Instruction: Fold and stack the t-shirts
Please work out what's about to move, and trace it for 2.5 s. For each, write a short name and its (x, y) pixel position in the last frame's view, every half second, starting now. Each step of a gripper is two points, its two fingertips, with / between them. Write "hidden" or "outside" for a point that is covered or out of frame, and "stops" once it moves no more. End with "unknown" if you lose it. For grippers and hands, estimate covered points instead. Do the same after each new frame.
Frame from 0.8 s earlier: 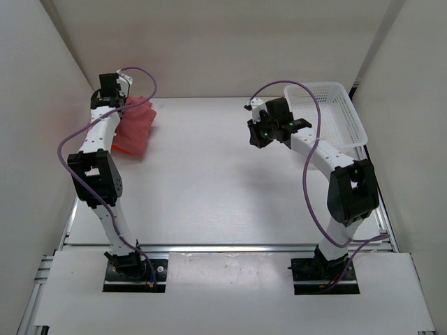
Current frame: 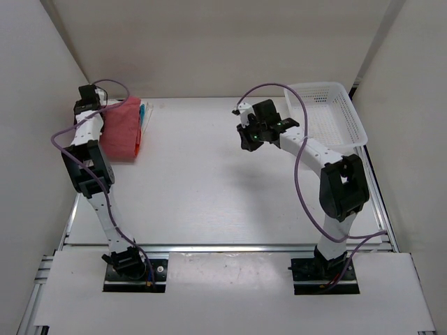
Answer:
robot's left gripper: (78, 129)/(92, 131) (73, 129)/(89, 130) (165, 153)/(178, 164) (156, 191)/(171, 199) (154, 197)/(171, 204) unknown
robot's right gripper: (242, 147)/(242, 147) (239, 149)/(239, 149) (261, 156)/(265, 153) (283, 184)/(296, 178) (289, 189)/(302, 184) unknown

